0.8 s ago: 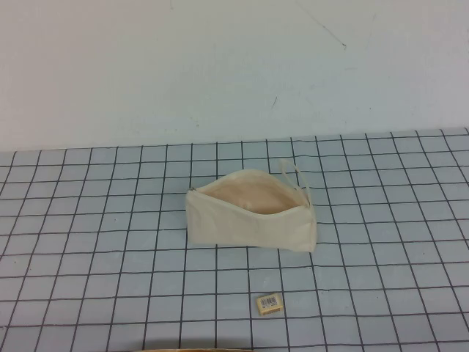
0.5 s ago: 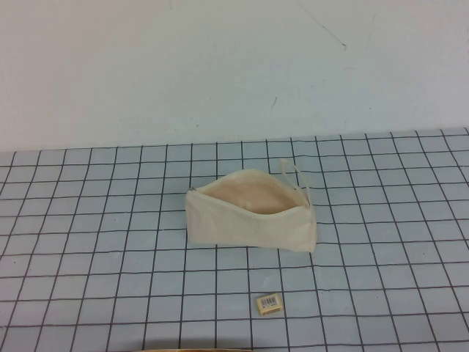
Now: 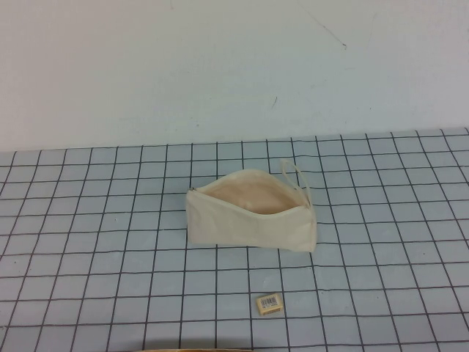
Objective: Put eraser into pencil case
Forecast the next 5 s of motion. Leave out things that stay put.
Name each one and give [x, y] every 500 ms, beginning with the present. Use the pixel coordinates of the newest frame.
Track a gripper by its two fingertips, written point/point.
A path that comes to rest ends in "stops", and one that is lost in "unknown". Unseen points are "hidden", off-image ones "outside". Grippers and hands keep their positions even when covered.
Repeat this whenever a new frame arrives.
robot's right gripper: outside outside outside outside [393, 273]/[393, 273] [291, 314]/[291, 314] [265, 299]/[277, 290] [252, 313]/[276, 299] [250, 311]/[274, 297] [251, 300]/[271, 287] [251, 299]/[274, 284]

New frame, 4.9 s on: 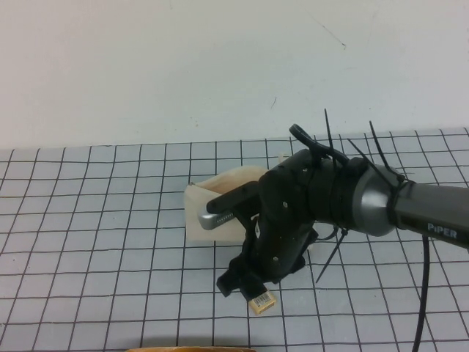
robot's right gripper: [246, 292]/[269, 278] [254, 311]/[277, 296] [255, 283]/[262, 279] [248, 188]/[255, 184] [241, 182]/[267, 170] [348, 98]/[349, 97] outside outside outside outside outside

